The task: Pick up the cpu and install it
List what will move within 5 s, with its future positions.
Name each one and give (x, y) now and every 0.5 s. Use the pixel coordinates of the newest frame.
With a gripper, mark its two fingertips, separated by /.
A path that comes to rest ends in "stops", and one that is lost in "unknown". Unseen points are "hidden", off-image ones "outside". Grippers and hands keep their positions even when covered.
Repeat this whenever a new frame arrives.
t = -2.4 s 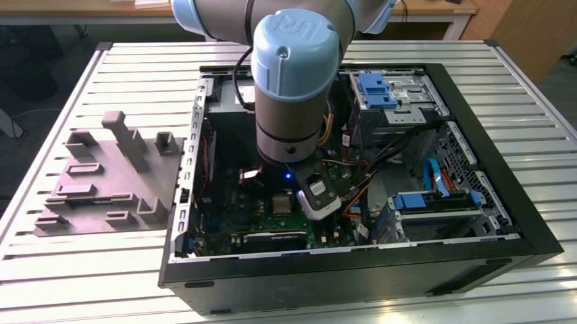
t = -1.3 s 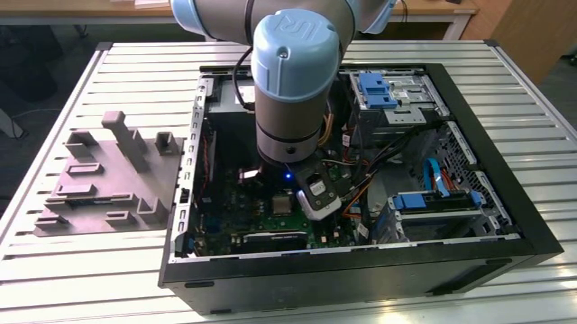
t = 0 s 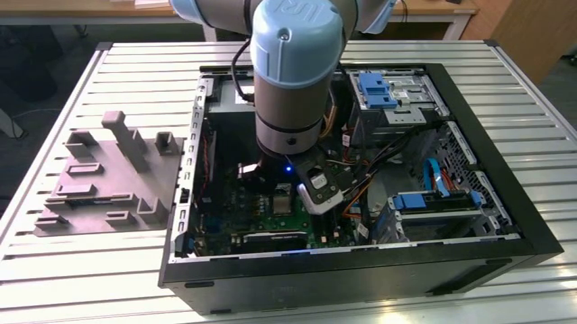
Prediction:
gripper: (295, 201)/(275, 202) (290, 199)/(279, 200) (284, 198)/(284, 198) (284, 198)/(284, 198) (284, 198)/(284, 198) (284, 198)/(284, 198) (284, 193)/(284, 193) (284, 186)/(283, 186) stops

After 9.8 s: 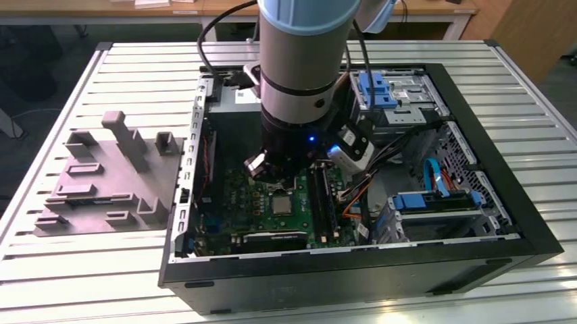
gripper: (289, 185)/(289, 186) (289, 186)/(288, 186) (288, 186)/(288, 187) (288, 186)/(288, 187) (288, 187)/(288, 187) (288, 186)/(288, 187) (289, 178)/(288, 178) (295, 176)/(295, 176) (303, 174)/(303, 174) stops

